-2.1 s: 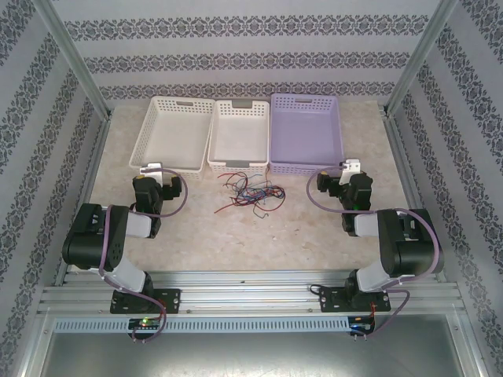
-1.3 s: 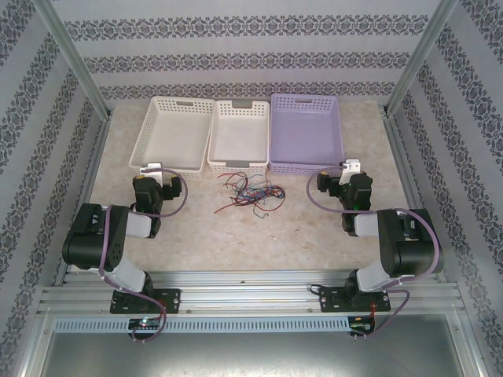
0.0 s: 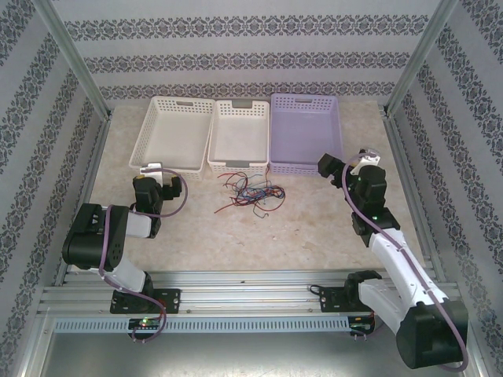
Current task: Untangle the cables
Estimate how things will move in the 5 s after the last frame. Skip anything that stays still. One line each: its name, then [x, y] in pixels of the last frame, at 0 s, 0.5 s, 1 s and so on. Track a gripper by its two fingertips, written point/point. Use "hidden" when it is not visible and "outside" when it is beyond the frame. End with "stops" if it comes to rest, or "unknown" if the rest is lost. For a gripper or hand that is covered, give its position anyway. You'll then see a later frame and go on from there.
robot's left gripper: [146, 176]/[173, 175] [146, 176]/[173, 175] [141, 168]/[170, 167] [140, 177]/[166, 168] [148, 194]/[171, 179] [164, 206]/[188, 194] [178, 213]/[204, 207] [182, 223]/[207, 218] [184, 224]/[210, 221] [185, 229]/[213, 228] [184, 229]/[212, 228]
robot's right gripper: [326, 155]/[348, 165] [313, 164]/[336, 173] [306, 167]/[329, 175] [298, 172]/[321, 180] [290, 179]/[313, 185] [274, 187]/[293, 189] [268, 197]/[285, 199] [265, 184]/[281, 185] [261, 191]/[275, 189] [258, 193]/[271, 191] [262, 190]/[274, 189]

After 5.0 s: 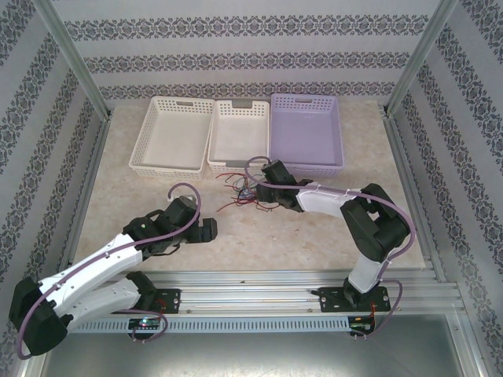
red cable: [247, 201] [242, 204] [244, 212] [244, 209] [243, 207] [242, 204] [240, 203] [239, 202] [238, 201] [237, 202] [225, 213]
red cable: [244, 187] [238, 189] [242, 194] [246, 191] [250, 188] [254, 185] [252, 185] [251, 184] [250, 184] [258, 187] [283, 196]
black cable: [251, 193] [247, 197] [253, 203] [252, 198] [251, 192] [251, 186] [249, 186] [247, 186] [247, 186] [257, 189] [285, 197]
tangled bundle of red, blue and black cables: [251, 193] [245, 197] [251, 204] [251, 201] [250, 197] [249, 194] [247, 193] [245, 193] [244, 193] [253, 194] [284, 197]
robot's left gripper: [184, 229]/[212, 228] [183, 233]/[212, 232] [191, 227]/[219, 225] [212, 222]/[236, 220] [222, 220]/[244, 219] [215, 227]/[235, 228] [222, 224]/[238, 224] [226, 220]/[236, 218] [234, 220]/[237, 220] [236, 222]/[236, 222] [210, 219]/[210, 219]
robot's right gripper: [262, 190]/[274, 189] [258, 195]/[260, 195] [255, 198]/[255, 198] [253, 201]/[253, 201] [247, 189]/[247, 189] [253, 172]/[253, 172] [253, 168]/[253, 168] [250, 169]/[250, 169] [248, 170]/[248, 170] [263, 171]/[263, 171] [315, 180]/[315, 180]

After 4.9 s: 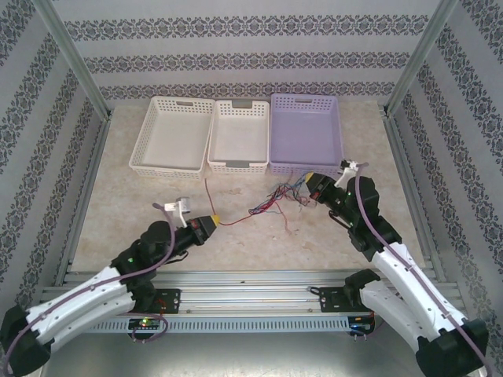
red cable: [231, 215] [201, 202] [171, 189] [147, 169] [150, 120] [157, 106] [171, 138] stops
red cable: [281, 195] [289, 199] [296, 203] [301, 206] [298, 206] [291, 206] [281, 206] [280, 207] [279, 207] [277, 207] [271, 216]
black cable: [284, 196] [291, 203] [298, 210] [304, 215] [302, 215] [297, 214] [290, 214] [290, 215] [289, 216] [287, 216] [282, 220]
tangled bundle of red, blue and black cables: [283, 196] [290, 202] [296, 208] [301, 212] [297, 213] [291, 214] [283, 216] [282, 217] [282, 218] [281, 218] [275, 224]
robot's left gripper: [218, 218]/[218, 218] [183, 217]/[183, 217] [143, 194]/[143, 194] [142, 151]/[142, 151] [139, 87]/[139, 87] [146, 65]/[146, 64] [168, 106]/[168, 106] [180, 137]/[180, 137] [175, 134]/[190, 132] [172, 139]/[196, 133] [204, 207]/[227, 202]
robot's right gripper: [308, 176]/[308, 176] [325, 188]/[325, 188] [332, 197]/[332, 197] [326, 198]/[326, 198] [318, 195]/[318, 195] [305, 201]/[305, 201] [299, 206]/[299, 206] [297, 210]/[297, 210] [296, 212]/[296, 212] [295, 208]/[295, 208] [284, 210]/[284, 210]

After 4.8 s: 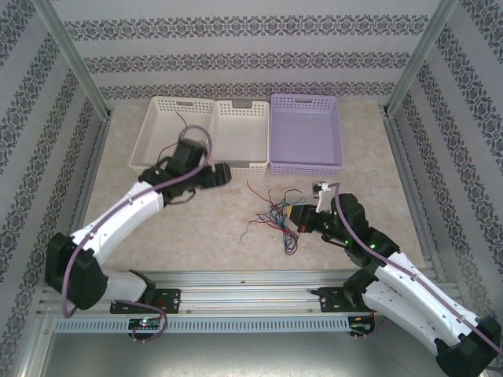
red cable: [273, 212] [266, 222] [266, 225] [266, 229] [264, 232] [243, 188] [216, 150] [204, 141] [195, 141] [193, 160] [211, 190]
black cable: [285, 218] [277, 223] [276, 226] [275, 229] [273, 234] [260, 196] [248, 170] [256, 174] [267, 184] [263, 195] [246, 213]
tangled bundle of red, blue and black cables: [277, 221] [271, 228] [270, 230] [270, 232] [267, 236] [265, 204] [261, 186] [269, 190] [276, 198] [268, 207] [254, 220]
robot's left gripper: [200, 178]/[225, 173] [212, 210]/[234, 202] [225, 212]/[246, 204] [239, 204]/[252, 198] [248, 200]/[248, 200] [212, 161]/[212, 161] [182, 129]/[183, 129] [154, 110]/[155, 110] [132, 105]/[132, 105] [145, 131]/[145, 131] [185, 147]/[185, 147]
robot's right gripper: [288, 209]/[288, 209] [281, 214]/[281, 214] [278, 214]/[278, 214] [277, 217]/[277, 217] [278, 221]/[278, 221] [297, 205]/[297, 205] [313, 206]/[313, 206] [322, 215]/[322, 215] [325, 215]/[325, 215] [326, 215]/[326, 215] [289, 194]/[303, 195]

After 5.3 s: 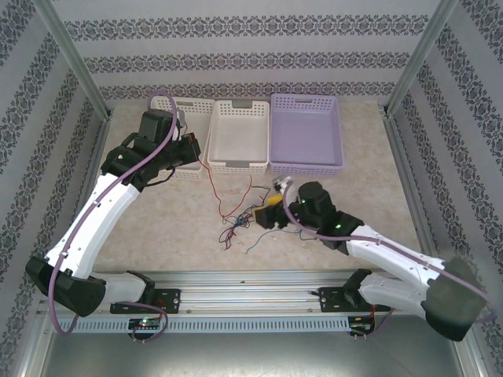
red cable: [224, 194] [221, 193] [220, 189] [220, 186] [228, 187] [238, 193] [204, 231] [198, 181] [186, 157] [174, 132] [178, 140]
black cable: [246, 213] [247, 213] [247, 213] [247, 213] [254, 206] [266, 193] [300, 181] [285, 187] [284, 200] [282, 213] [281, 216]
tangled bundle of red, blue and black cables: [252, 221] [253, 221] [253, 221] [253, 221] [257, 220] [271, 212] [299, 202] [284, 207] [279, 215] [274, 223] [273, 226]
robot's left gripper: [196, 147]/[196, 147] [191, 148]/[191, 148] [188, 148]/[188, 148] [185, 150]/[185, 150] [180, 162]/[180, 161] [189, 173]/[189, 173] [183, 181]/[183, 181] [159, 140]/[159, 140] [135, 101]/[136, 101] [134, 93]/[134, 93] [149, 104]/[149, 104]
robot's right gripper: [254, 210]/[268, 201] [225, 243]/[235, 227] [210, 226]/[220, 216] [226, 215]/[226, 215] [258, 198]/[258, 198] [279, 183]/[279, 183] [316, 167]/[316, 167] [303, 170]/[303, 170] [288, 186]/[288, 186] [285, 196]/[285, 196] [283, 205]/[283, 205]

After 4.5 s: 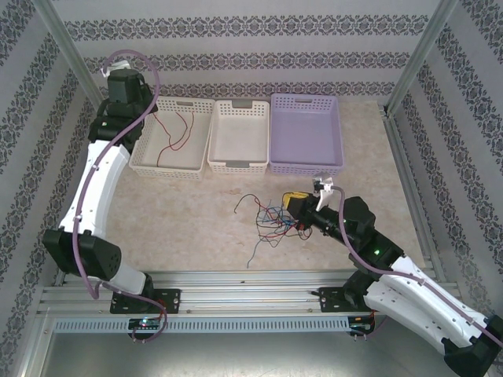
red cable: [174, 132] [178, 140] [183, 147] [183, 151] [176, 151] [170, 151] stops
black cable: [282, 213] [281, 216] [280, 218] [280, 215] [279, 203] [278, 192] [279, 188] [280, 187] [279, 188] [291, 185] [313, 187]
tangled bundle of red, blue and black cables: [274, 223] [273, 226] [272, 229] [271, 226] [272, 217] [273, 207] [274, 203] [274, 202] [269, 200] [257, 186] [248, 179]
robot's left gripper: [134, 93]/[134, 93] [149, 105]/[149, 105] [159, 127]/[170, 124] [156, 129]/[182, 121] [198, 137]/[225, 132] [236, 164]/[259, 165] [246, 171]/[264, 170] [254, 176]/[262, 175] [257, 173]/[258, 173] [237, 155]/[237, 155] [222, 147]/[223, 147]
robot's right gripper: [285, 196]/[285, 196] [283, 205]/[283, 205] [285, 206]/[285, 206] [282, 191]/[282, 191] [280, 168]/[280, 168] [278, 161]/[278, 161] [282, 158]/[282, 158] [280, 158]/[280, 158] [286, 164]/[286, 164] [337, 184]/[337, 184] [358, 201]/[358, 201]

